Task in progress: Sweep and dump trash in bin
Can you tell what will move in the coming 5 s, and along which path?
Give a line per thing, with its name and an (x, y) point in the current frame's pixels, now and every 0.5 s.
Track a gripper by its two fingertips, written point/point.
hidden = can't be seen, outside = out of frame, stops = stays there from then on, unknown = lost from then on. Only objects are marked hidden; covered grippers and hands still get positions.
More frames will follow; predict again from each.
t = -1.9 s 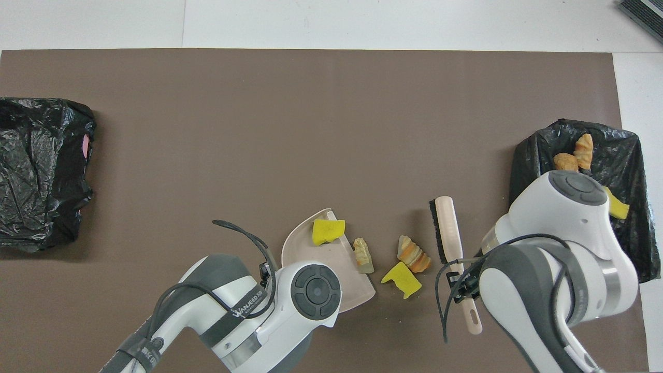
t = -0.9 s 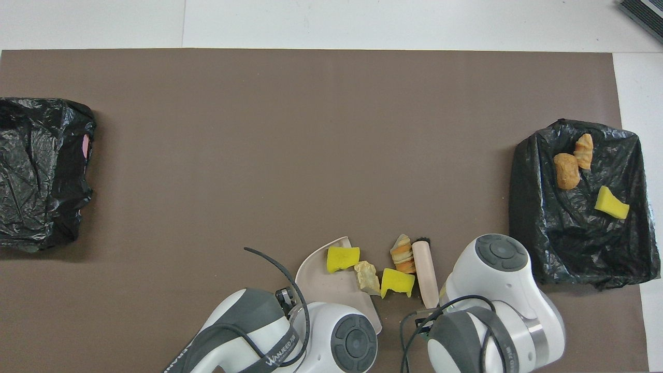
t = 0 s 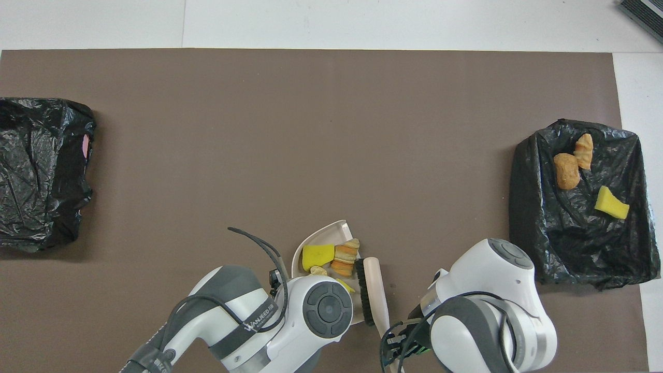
beige dustpan: (325, 276) (316, 260) (277, 230) (162, 194) (52, 167) (0, 159) (0, 164) hidden hidden hidden (100, 155)
beige hand brush: (380, 316) (398, 298) (412, 277) (382, 290) (346, 314) (339, 322) stops
yellow sponge piece: (318, 256) (308, 236) (271, 205) (160, 169) (73, 146) hidden hidden hidden hidden hidden hidden
notched yellow sponge piece: (339, 290) (322, 275) (282, 253) (173, 224) (63, 200) (0, 187) hidden (5, 199) stops
striped croissant piece: (345, 258) (334, 245) (300, 217) (197, 185) (85, 161) (13, 154) (13, 160) (39, 193) stops
pale bread piece: (320, 279) hidden (265, 231) (149, 202) (61, 183) hidden hidden (7, 171) (2, 167) (2, 167) hidden
robot's left gripper: (281, 305)/(276, 292) (263, 279)/(260, 266) (220, 248)/(218, 234) (97, 222)/(93, 206) outside outside outside outside outside outside (27, 172)/(23, 156)
robot's right gripper: (394, 360)/(385, 361) (412, 336)/(402, 338) (421, 315)/(409, 315) (387, 328)/(375, 327) (349, 357)/(337, 356) (347, 366)/(335, 365) (342, 358)/(331, 358) (344, 359)/(333, 359) (352, 351)/(321, 350) (381, 280)/(340, 278) (442, 220)/(398, 221)

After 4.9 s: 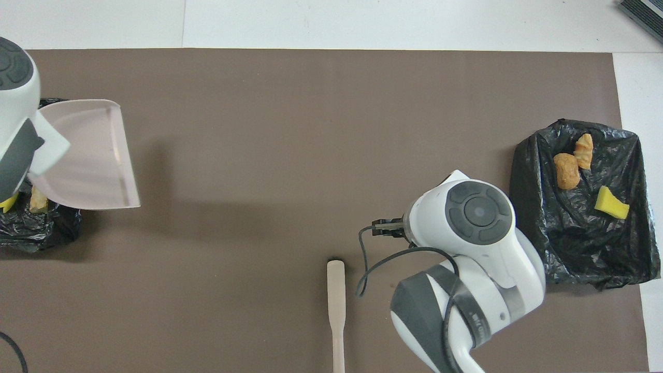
beige dustpan: (75, 155) (206, 155) (272, 154) (308, 149) (326, 152) (333, 157) stops
robot's left gripper: outside (153, 191)/(144, 179) (241, 193)/(228, 186) (300, 187)/(286, 185) (331, 189)/(318, 188) (337, 194)/(324, 193) (346, 193)/(315, 192) (315, 171)/(272, 170) (249, 166)/(202, 160) (151, 176)/(95, 169) (69, 170)/(7, 163)
robot's right gripper: (431, 227)/(388, 228) (495, 198)/(445, 197) (558, 180)/(503, 174) (625, 180)/(564, 170) outside/(618, 178) outside/(611, 200) outside/(614, 202) outside/(611, 196) stops

